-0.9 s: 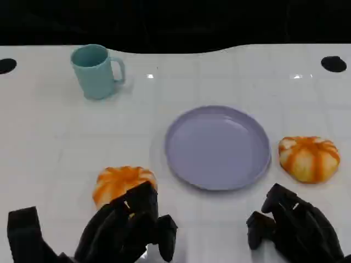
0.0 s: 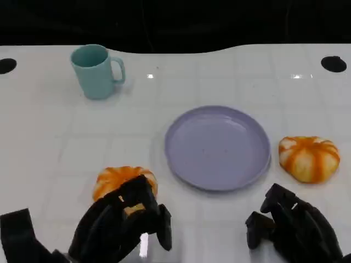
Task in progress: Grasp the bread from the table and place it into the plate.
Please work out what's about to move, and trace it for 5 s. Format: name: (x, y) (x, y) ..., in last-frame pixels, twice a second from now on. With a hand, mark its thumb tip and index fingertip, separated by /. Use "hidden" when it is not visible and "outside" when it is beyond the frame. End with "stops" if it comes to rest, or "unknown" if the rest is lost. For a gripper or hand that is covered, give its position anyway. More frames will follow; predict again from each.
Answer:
orange-striped bread bun: (124, 193) (124, 193) (124, 193) (127, 191) (130, 183) (128, 175) (141, 151) (175, 129) (206, 128) (215, 150) (211, 160)
left black robot hand: (168, 249)/(155, 216) (150, 245)/(154, 202) (132, 241)/(152, 187) (124, 235)/(152, 176) (132, 215)/(155, 167) (138, 196)/(149, 170) (152, 167)/(162, 141) (186, 143)/(196, 115) (216, 145)/(229, 116) (212, 157)/(233, 112) (216, 165)/(231, 109)

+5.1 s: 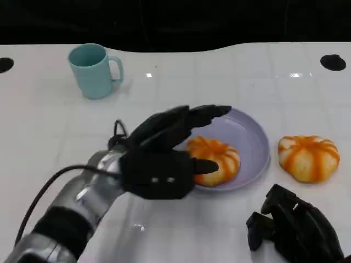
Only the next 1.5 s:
left black robot hand: (217, 167)/(230, 108) (185, 182)/(207, 156) (174, 244)/(170, 209) (166, 259)/(155, 222)

